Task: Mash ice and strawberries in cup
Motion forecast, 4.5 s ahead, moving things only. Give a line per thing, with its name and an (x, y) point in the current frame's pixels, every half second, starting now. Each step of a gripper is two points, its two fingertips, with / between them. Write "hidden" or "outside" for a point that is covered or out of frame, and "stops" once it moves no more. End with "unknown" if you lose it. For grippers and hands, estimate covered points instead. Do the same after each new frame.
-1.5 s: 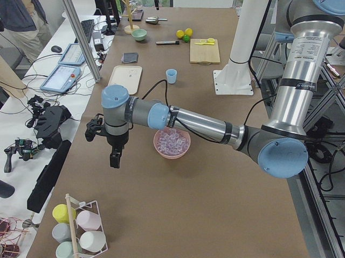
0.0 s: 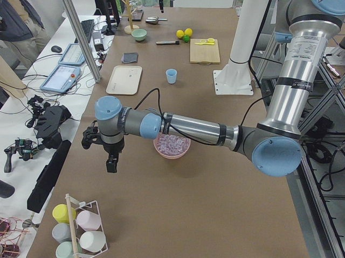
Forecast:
robot's left gripper: (114, 172)/(119, 154) (114, 172)/(119, 155) (117, 180)/(122, 162) (118, 192)/(123, 173) (116, 190)/(121, 171) (115, 185)/(120, 166) (115, 184)/(120, 164) (115, 183)/(120, 164) (114, 179)/(119, 160) (113, 178)/(118, 159)

